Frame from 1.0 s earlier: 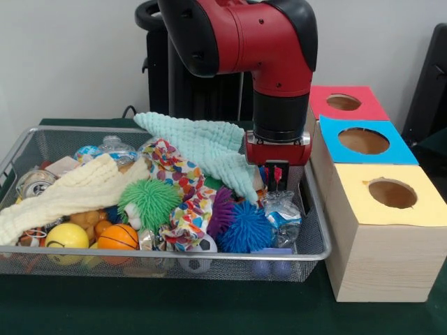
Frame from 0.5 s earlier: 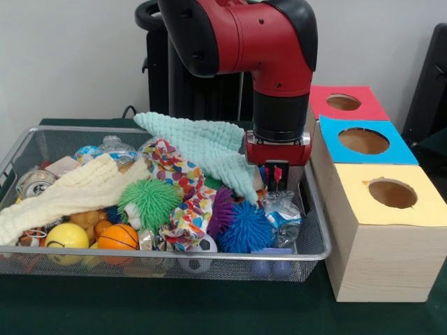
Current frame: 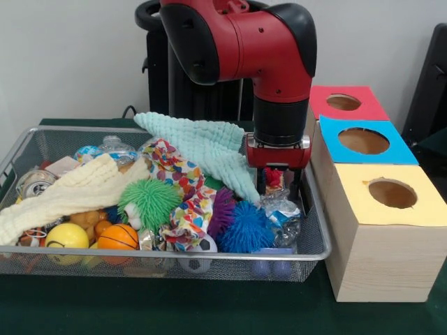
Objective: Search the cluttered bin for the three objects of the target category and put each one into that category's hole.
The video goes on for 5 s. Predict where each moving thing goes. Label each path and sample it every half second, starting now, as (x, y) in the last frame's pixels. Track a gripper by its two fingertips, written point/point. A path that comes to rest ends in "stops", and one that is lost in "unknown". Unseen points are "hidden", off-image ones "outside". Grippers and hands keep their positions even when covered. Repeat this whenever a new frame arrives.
crushed plastic bottle with blue label: (281, 220) (281, 221) (272, 218) (265, 228) (263, 231) stops
gripper: (285, 199)/(261, 199) (286, 201)/(262, 201) (287, 211)/(262, 211) (290, 215)/(265, 214) (290, 211)/(265, 210) (298, 205)/(273, 204) (310, 184)/(283, 183) (314, 159)/(287, 157) (314, 149)/(286, 147) (319, 166)/(290, 164) (315, 197)/(286, 197)

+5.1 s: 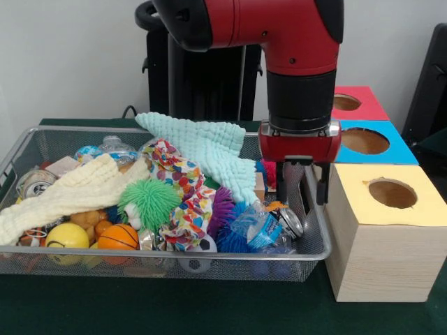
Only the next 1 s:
gripper: (313, 201)/(284, 200) (301, 208)/(272, 208) (301, 202)/(271, 201)

